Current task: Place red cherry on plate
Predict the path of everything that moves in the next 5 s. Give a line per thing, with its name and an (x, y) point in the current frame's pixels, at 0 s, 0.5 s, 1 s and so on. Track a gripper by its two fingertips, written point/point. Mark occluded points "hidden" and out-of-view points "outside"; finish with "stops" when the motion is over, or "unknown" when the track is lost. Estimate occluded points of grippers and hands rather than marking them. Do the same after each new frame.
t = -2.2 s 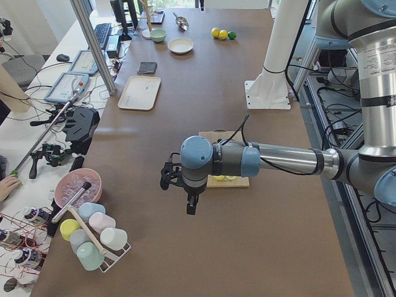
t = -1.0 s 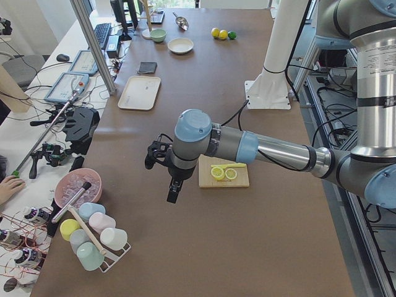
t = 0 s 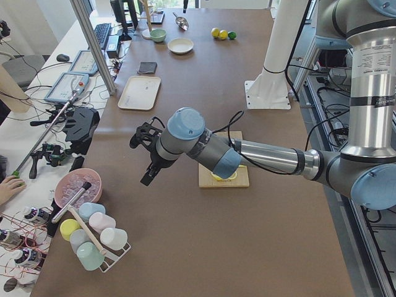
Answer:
cream round plate: (181, 45) (181, 45) (181, 45) (181, 47) (176, 51) (179, 64) (188, 83) hidden hidden hidden hidden
robot's left gripper: (145, 181)/(159, 162) (146, 180)/(160, 161) (146, 180)/(160, 161) (146, 180)/(159, 161) (146, 179)/(159, 160) (146, 179)/(159, 160) (147, 178)/(160, 158) (147, 177)/(160, 157) (159, 157)/(167, 136) (184, 129)/(185, 110) (206, 132)/(206, 117)
robot's right gripper: (185, 14)/(185, 8) (183, 32)/(184, 27) (183, 40)/(184, 37) (184, 42)/(184, 41) (180, 43)/(180, 43) (182, 59)/(182, 59) (195, 80)/(196, 80) (200, 85)/(201, 84) (189, 73)/(193, 69) (177, 37)/(181, 33) (182, 8)/(184, 3)

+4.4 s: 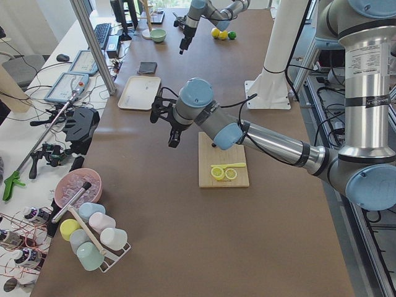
pair of dark red cherries: (217, 143) (217, 143) (217, 143) (217, 143) (217, 143) (216, 142) (215, 139) (207, 123) (199, 106) (196, 99) (196, 100)
robot's left gripper: (178, 134)/(181, 114) (201, 129)/(202, 113) (215, 140)/(216, 126) (215, 141)/(216, 133) (215, 141)/(216, 134) (218, 141)/(219, 134) (219, 137)/(219, 137) (213, 126)/(213, 126) (203, 104)/(203, 104) (198, 94)/(198, 94) (198, 97)/(199, 87)
robot's right gripper: (178, 45)/(182, 41) (181, 13)/(182, 8) outside outside outside outside outside outside outside outside outside

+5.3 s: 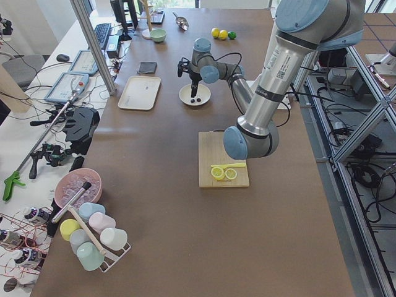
robot's left gripper: (188, 99)/(190, 88) (171, 131)/(179, 120) (159, 180)/(168, 162) (171, 213)/(178, 190) (181, 224)/(185, 200) (185, 230)/(188, 206) stops

